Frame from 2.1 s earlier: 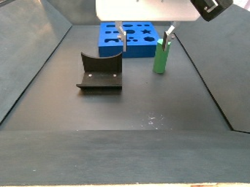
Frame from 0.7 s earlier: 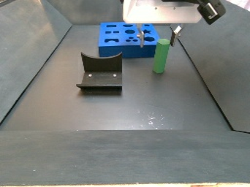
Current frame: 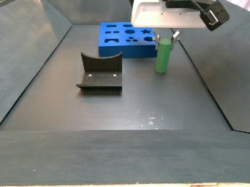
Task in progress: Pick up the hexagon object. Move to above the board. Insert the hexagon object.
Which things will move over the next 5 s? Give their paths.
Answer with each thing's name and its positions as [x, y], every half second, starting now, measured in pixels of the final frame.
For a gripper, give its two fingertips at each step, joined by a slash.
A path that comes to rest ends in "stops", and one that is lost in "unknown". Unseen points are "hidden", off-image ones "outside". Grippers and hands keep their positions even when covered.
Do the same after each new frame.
green hexagonal peg: [163, 56] [166, 56] [166, 52] [170, 40] [177, 22] [182, 10] [186, 0] hidden hidden hidden hidden
gripper: [158, 48]/[170, 49] [160, 48]/[172, 48] [158, 47]/[170, 47] [164, 32]/[176, 31] [171, 12]/[184, 10] outside outside outside outside outside outside

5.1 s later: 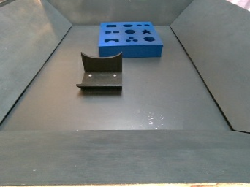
green hexagonal peg: hidden [141, 2] [143, 13] [146, 22] [150, 24] [151, 24] [150, 25] [150, 25] [150, 30] [149, 34] [149, 38]
gripper: outside outside [137, 5]/[148, 4] [141, 17]/[151, 16] [146, 16]/[157, 16] [145, 17]/[155, 17] [145, 18]/[155, 17] [145, 19]/[155, 18] [144, 24]/[154, 23] [144, 27]/[153, 26] [143, 32]/[152, 31]

